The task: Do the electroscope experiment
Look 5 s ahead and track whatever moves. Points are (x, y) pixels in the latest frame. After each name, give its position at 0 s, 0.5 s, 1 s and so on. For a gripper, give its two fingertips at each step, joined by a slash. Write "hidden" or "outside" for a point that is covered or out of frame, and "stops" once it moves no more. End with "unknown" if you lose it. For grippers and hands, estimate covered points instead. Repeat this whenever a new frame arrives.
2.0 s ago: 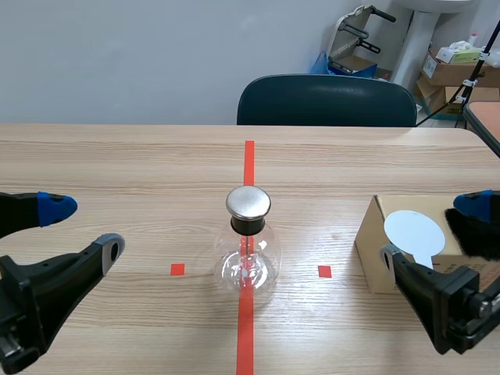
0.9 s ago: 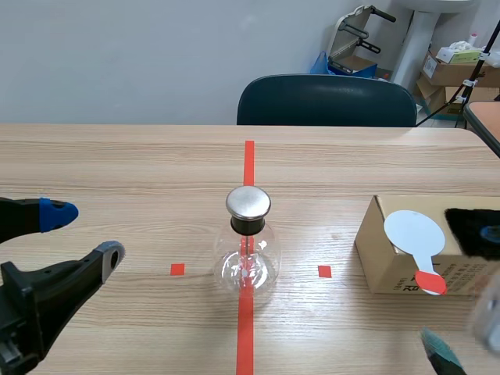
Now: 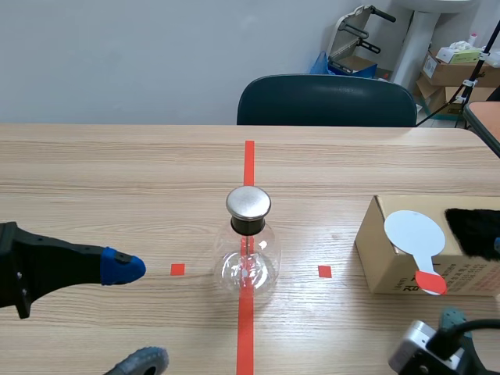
robot's left gripper: (145, 277)/(162, 349) (145, 280)/(161, 355) (149, 293)/outside stops
robot's right gripper: (448, 316)/(498, 255) (414, 312)/(451, 253) (398, 308)/(429, 250) (406, 306)/(435, 253) (414, 290)/(424, 272) (418, 275)/(419, 274) stops

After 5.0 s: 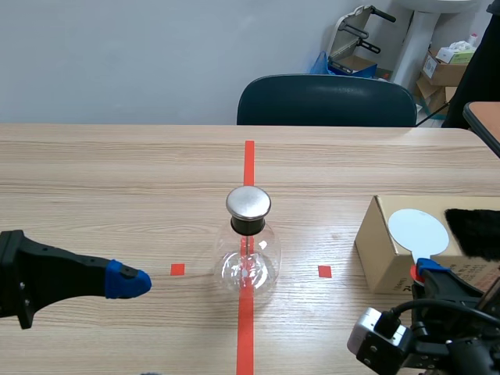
white paddle with red grip: (420, 240) (420, 240) (420, 240) (398, 223) (365, 198) (332, 174) (326, 178) (345, 184) (354, 180) stops
robot's left gripper: (149, 294)/outside (149, 294)/outside (149, 294)/outside (152, 296)/outside (140, 268)/(163, 331) (145, 265)/(152, 276) (166, 286)/(166, 286) (184, 285)/(184, 285) (189, 284)/(189, 284) (191, 287)/(191, 287) (191, 287)/(191, 287)
robot's right gripper: (420, 275)/(420, 274) (419, 276)/(420, 275) (419, 276)/(420, 275) (440, 257)/(440, 256) (417, 183)/(418, 182) (337, 197)/(338, 196) (331, 207)/(331, 206) (350, 213)/(351, 212) (354, 211)/(355, 210) stops

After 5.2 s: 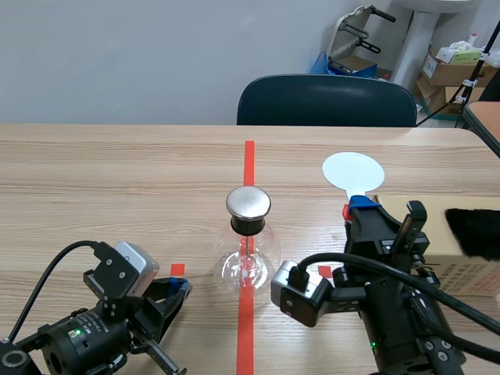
white paddle with red grip: (354, 180) (354, 180) (359, 180) (359, 180) (359, 180) (361, 175) (327, 178) (273, 195) (259, 200) (255, 202) (337, 178)
robot's right gripper: (354, 211)/(355, 210) (354, 211)/(355, 210) (358, 211)/(359, 210) (358, 211)/(359, 210) (358, 211)/(359, 210) (359, 209)/(359, 208) (333, 209)/(333, 208) (282, 228)/(282, 227) (266, 235)/(266, 235) (270, 233)/(270, 232) (341, 209)/(342, 209)

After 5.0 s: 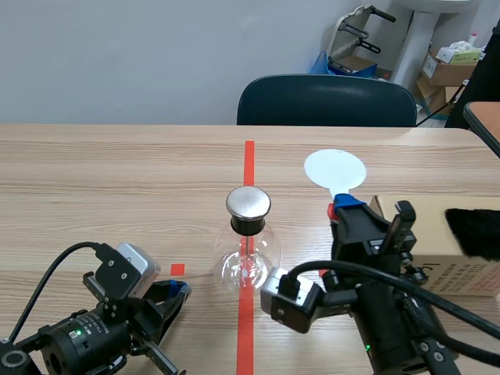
white paddle with red grip: (337, 178) (400, 179) (351, 181) (275, 194) (261, 201) (302, 191) (342, 181) (363, 177) (370, 177) (371, 177) (397, 179)
robot's right gripper: (341, 209)/(342, 209) (395, 208)/(395, 207) (352, 208)/(353, 207) (273, 231)/(273, 230) (261, 238)/(261, 237) (263, 237)/(263, 236) (336, 210)/(336, 209) (370, 207)/(370, 206) stops

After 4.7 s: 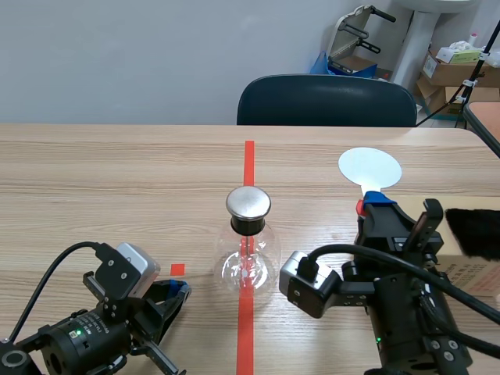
white paddle with red grip: (370, 177) (414, 181) (458, 186) (486, 200) (498, 219) (498, 230) (498, 241) (498, 240) (496, 245) hidden (498, 250)
robot's left gripper: (190, 290)/(190, 290) (190, 290)/(190, 290) (190, 290)/(190, 290) (190, 289)/(190, 289) (188, 309)/(188, 309) (171, 303)/(182, 316) (175, 312)/(199, 359) (174, 312)/(198, 358) (173, 309)/(197, 355) (174, 308)/(198, 355) (185, 321)/(209, 373)
robot's right gripper: (369, 207)/(369, 206) (367, 207)/(368, 206) (443, 235)/(444, 234) outside outside outside outside (483, 289)/(484, 288) (490, 289)/(490, 288) outside outside

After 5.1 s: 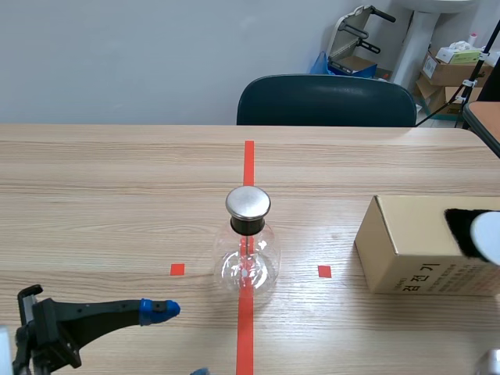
white paddle with red grip: (498, 250) (487, 242) (498, 241) (494, 251) (475, 256) (491, 253) (498, 255) (470, 259) (498, 262) hidden (482, 264)
robot's left gripper: (181, 319)/(205, 372) (177, 314)/(200, 367) (185, 318)/(211, 372) (189, 307)/(216, 361) stops
robot's right gripper: outside (498, 284)/(498, 283) outside (487, 292)/(487, 291) outside outside outside (482, 299)/(483, 299) outside outside (493, 307)/(493, 306)

